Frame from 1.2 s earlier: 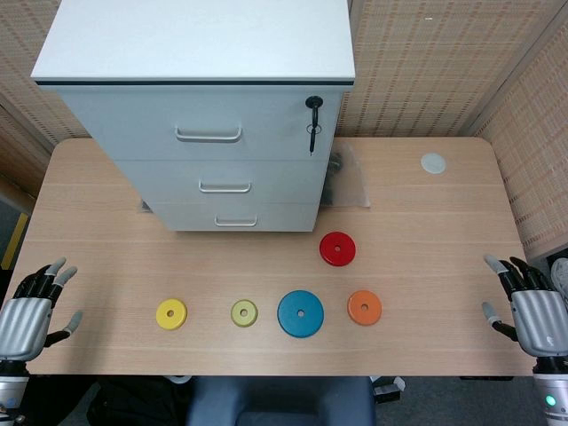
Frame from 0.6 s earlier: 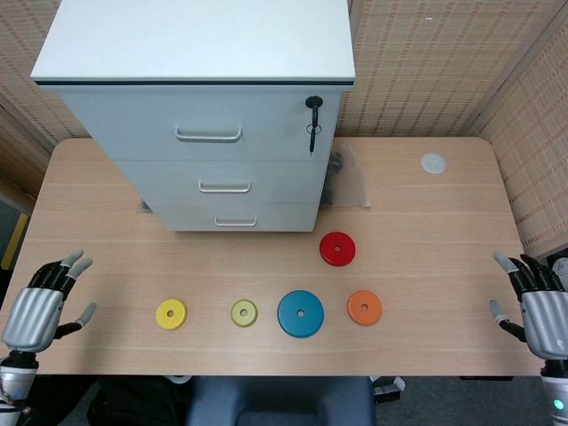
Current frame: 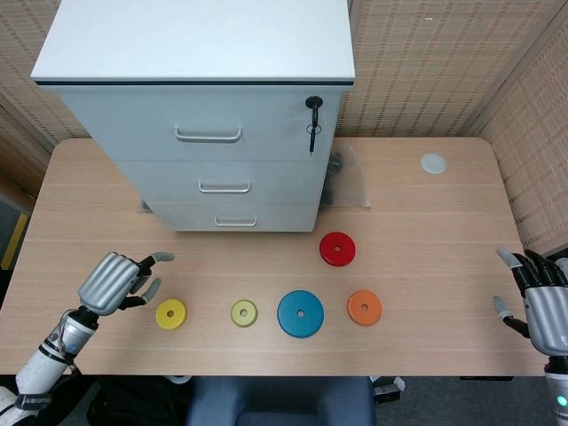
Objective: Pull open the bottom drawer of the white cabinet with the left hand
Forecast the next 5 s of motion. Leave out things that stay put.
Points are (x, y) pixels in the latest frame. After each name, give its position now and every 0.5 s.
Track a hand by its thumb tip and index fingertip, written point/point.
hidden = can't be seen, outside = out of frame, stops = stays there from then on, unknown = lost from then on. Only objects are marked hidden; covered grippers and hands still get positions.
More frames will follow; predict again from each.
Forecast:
white cabinet drawer with handle: (234, 217) (234, 217) (234, 217) (234, 217) (234, 219) (234, 223) (233, 229) (233, 234) (233, 238) (232, 242) (232, 246)
left robot hand: (159, 280)/(173, 257) (199, 266)/(218, 241) (213, 253)/(231, 227) (217, 247)/(233, 221) (218, 248)/(234, 223) (217, 256)/(234, 232) (213, 268)/(231, 245) (210, 278)/(229, 255) (209, 285)/(228, 262) (209, 293)/(229, 270) (207, 304)/(227, 279)
right robot hand: (496, 297)/(498, 248) (494, 296)/(496, 248) (496, 296)/(498, 248) (500, 297)/(503, 250) (504, 299)/(508, 251) (506, 299)/(509, 251) (506, 300)/(510, 252) stops

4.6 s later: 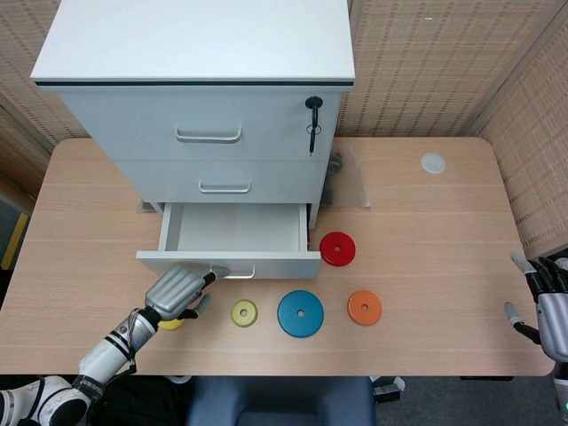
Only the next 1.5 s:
left robot hand: (209, 295)/(229, 272) (207, 306)/(226, 281) (200, 307)/(217, 281) (136, 293)/(143, 289)

